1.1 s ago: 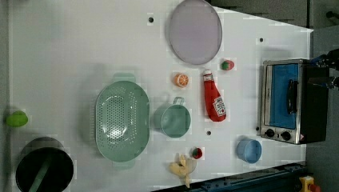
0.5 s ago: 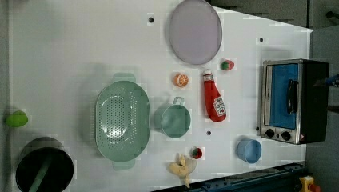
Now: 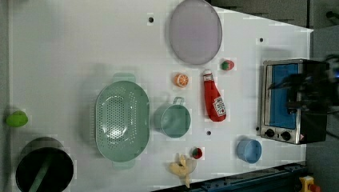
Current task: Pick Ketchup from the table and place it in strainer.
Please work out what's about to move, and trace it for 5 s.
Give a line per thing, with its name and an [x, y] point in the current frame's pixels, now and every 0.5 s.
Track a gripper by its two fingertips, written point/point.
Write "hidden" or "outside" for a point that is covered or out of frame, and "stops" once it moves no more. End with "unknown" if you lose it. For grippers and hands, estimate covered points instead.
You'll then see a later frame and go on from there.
red ketchup bottle: [214, 99] [214, 99] [214, 99] [214, 99] [211, 94] [214, 92] [241, 93] [249, 75] [182, 107] [142, 118] [121, 124]
black robot gripper: [269, 88]/[287, 105] [247, 97]/[262, 105] [227, 106]/[239, 106] [209, 111]/[220, 110] [203, 108]/[213, 107] [207, 105]/[217, 105] [234, 107]/[244, 107] [236, 93]/[250, 95] [170, 128]/[183, 131] [130, 136]/[142, 137] [120, 134]/[133, 136]

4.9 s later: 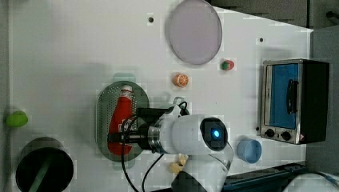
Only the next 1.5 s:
black robot gripper: [108, 138]/[120, 138] [159, 122]/[175, 130] [211, 106]/[230, 123] [239, 98]/[261, 118]

